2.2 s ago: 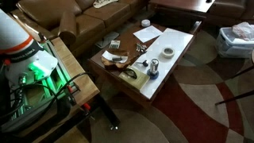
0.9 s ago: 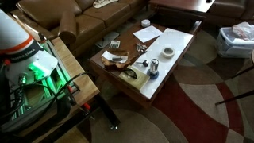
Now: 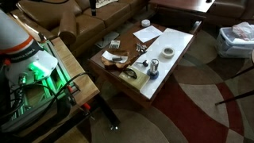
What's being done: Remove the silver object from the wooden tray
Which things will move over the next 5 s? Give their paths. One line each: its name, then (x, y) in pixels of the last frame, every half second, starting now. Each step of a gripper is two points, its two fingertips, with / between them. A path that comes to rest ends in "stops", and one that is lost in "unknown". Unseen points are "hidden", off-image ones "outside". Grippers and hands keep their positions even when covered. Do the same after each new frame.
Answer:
gripper: (95, 15)/(94, 9) (97, 18)/(98, 12) (103, 35)/(107, 29) (104, 45)/(109, 39) (103, 43)/(107, 36) (110, 50)/(110, 44) (111, 53)/(111, 47) (112, 55)/(113, 50) (116, 53)/(116, 47) (120, 56)/(120, 50) (119, 59)/(119, 53)

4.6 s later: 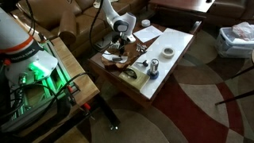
small silver cylinder: (117, 59) (117, 59) (117, 59) (117, 59) (117, 60) (117, 60) (118, 58) (123, 50) (123, 44) (124, 38) (125, 33)
gripper: (120, 57)/(120, 51) (119, 59)/(119, 53) (119, 60)/(120, 54) (122, 60)/(123, 54) (121, 62)/(121, 57) (119, 62)/(120, 58) (119, 61)/(119, 58) (125, 51)/(124, 48) (129, 41)/(128, 38) (131, 40)/(130, 37) (137, 25)/(135, 22)

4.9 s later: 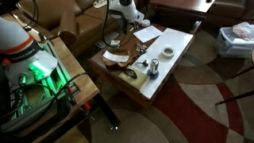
small silver cylinder: (125, 34) (127, 32) (129, 32) (129, 34) (130, 37) (130, 41) (129, 44) (130, 44) (129, 46) (127, 48) (126, 48)
gripper: (137, 29)/(135, 26) (133, 26)/(131, 23) (130, 19)/(127, 17) (128, 23)/(125, 22) (126, 25)/(123, 24) (125, 33)/(122, 33) (125, 34)/(121, 34) (125, 35)/(122, 35) (124, 37)/(121, 37) (123, 40)/(120, 40) (124, 38)/(121, 38)

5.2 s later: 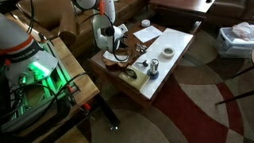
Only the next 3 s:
gripper: (125, 37)/(121, 36) (127, 36)/(123, 35) (126, 38)/(123, 38) (125, 42)/(121, 41) (124, 43)/(121, 42) (124, 43)/(121, 42) (126, 43)/(118, 41)

